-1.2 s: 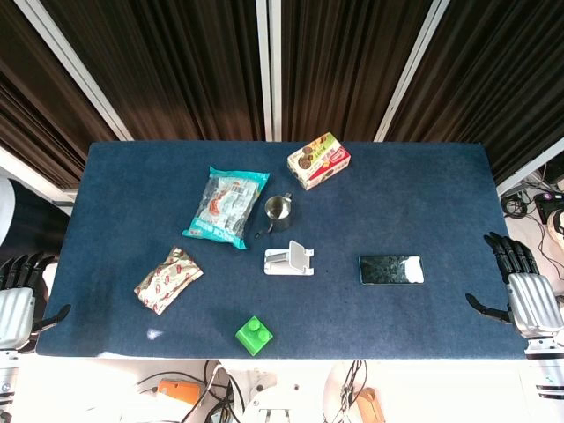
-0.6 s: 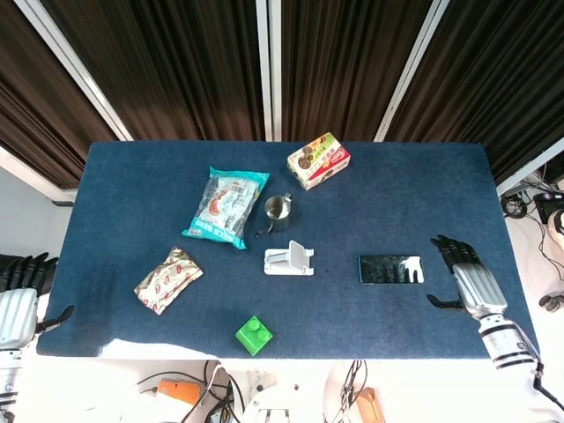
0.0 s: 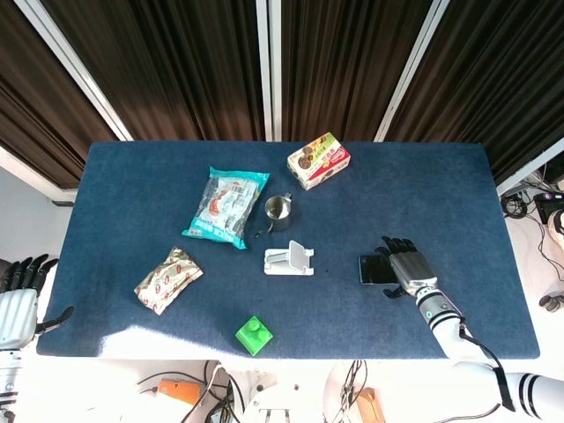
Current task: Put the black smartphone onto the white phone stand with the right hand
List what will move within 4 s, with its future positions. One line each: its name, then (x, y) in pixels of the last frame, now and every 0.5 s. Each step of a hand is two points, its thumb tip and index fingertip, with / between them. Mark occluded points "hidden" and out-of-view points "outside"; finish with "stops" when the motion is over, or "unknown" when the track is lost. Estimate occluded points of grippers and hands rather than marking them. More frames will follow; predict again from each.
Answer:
black smartphone: (391, 270) (391, 269) (388, 266) (377, 259) (346, 250) (302, 250) (294, 247) (293, 250) (293, 252)
right robot hand: (384, 291)/(375, 250) (381, 287)/(375, 251) (376, 282)/(373, 248) (366, 274)/(364, 241) (337, 267)/(334, 230) (294, 268)/(292, 229) (286, 264)/(285, 226) (286, 267)/(285, 230) (293, 268)/(288, 226)

